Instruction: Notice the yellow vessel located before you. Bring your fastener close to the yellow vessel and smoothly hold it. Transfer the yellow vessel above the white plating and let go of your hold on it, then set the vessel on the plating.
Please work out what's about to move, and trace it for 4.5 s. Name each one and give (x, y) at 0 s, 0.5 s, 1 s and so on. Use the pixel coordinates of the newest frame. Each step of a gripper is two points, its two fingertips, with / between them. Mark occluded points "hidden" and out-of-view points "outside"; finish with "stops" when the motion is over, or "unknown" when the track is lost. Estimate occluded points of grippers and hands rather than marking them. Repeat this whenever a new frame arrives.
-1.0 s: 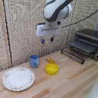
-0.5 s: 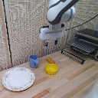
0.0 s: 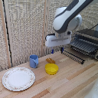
yellow plastic bowl: (52, 69) (52, 69) (52, 69) (51, 69) (51, 68) (51, 67) (49, 61) (43, 58) (30, 60) (21, 66)
gripper: (62, 50)/(54, 52) (61, 59)/(53, 60) (61, 63)/(53, 65) (61, 67)/(53, 69) (59, 67)/(54, 68) (57, 67)/(56, 67) (56, 61)/(55, 61) (49, 55)/(49, 55) (36, 58)/(36, 58) (26, 65)/(26, 65)

